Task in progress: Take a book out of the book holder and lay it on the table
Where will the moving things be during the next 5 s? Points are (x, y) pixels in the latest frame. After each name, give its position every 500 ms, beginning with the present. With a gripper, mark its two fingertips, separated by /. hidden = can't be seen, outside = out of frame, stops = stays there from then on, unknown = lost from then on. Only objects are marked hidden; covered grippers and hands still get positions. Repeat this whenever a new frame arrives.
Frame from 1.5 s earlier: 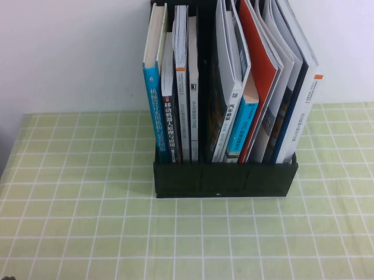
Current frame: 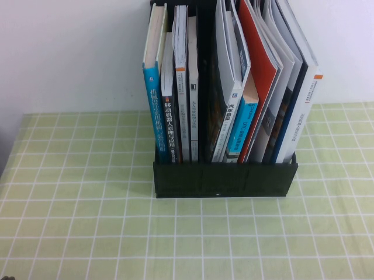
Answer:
navy and white book: (284, 80) (284, 80) (284, 80) (284, 80) (284, 80) (284, 80) (284, 80) (284, 80) (279, 81) (266, 83) (266, 83)
grey and white magazine: (273, 83) (273, 83) (273, 83) (273, 83) (273, 83) (273, 83) (273, 83) (273, 83) (268, 83) (254, 85) (254, 85)
robot's left gripper: outside (10, 272)/(10, 272) outside outside outside (71, 120)/(71, 120) (205, 82)/(205, 82) (308, 16)/(308, 16) (324, 52)/(324, 52) (279, 40)/(279, 40) (278, 40)/(278, 40)
robot's right gripper: outside outside outside outside outside outside outside outside outside (366, 133)/outside (309, 94)/(331, 84)

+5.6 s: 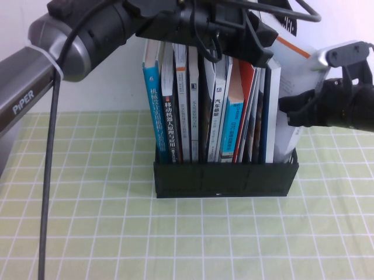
white and orange ROS book: (295, 85) (313, 56) (309, 64) (278, 127) (299, 176) (285, 207) (255, 241) (240, 252) (254, 230) (255, 252) (255, 252)
navy and white book: (266, 83) (271, 82) (278, 80) hidden (304, 79) stops
grey and white magazine: (254, 85) (259, 84) (266, 83) hidden (286, 82) stops
robot's left gripper: (278, 37)/(278, 37) (279, 34)/(279, 34) outside outside (102, 169)/(102, 169) (85, 147)/(85, 147) (80, 151)/(80, 151) (78, 158)/(78, 158) (77, 159)/(77, 159) (77, 166)/(77, 166) (75, 207)/(75, 207)
robot's right gripper: (281, 103)/(288, 101) (312, 20)/(322, 16) outside (323, 133)/(323, 119) (308, 180)/(312, 167) (216, 204)/(215, 190) (225, 277)/(224, 264) outside (229, 258)/(230, 246) outside/(184, 275) (231, 219)/(231, 218)

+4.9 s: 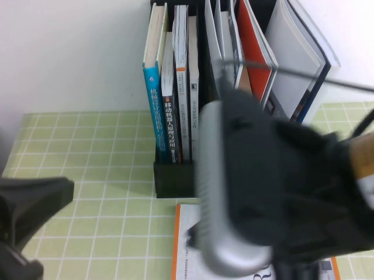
robot's left gripper: (77, 187)/(77, 187) (70, 279)/(70, 279) outside outside outside outside stops
robot's right gripper: (187, 246)/(187, 243) outside outside outside outside outside outside outside outside outside outside

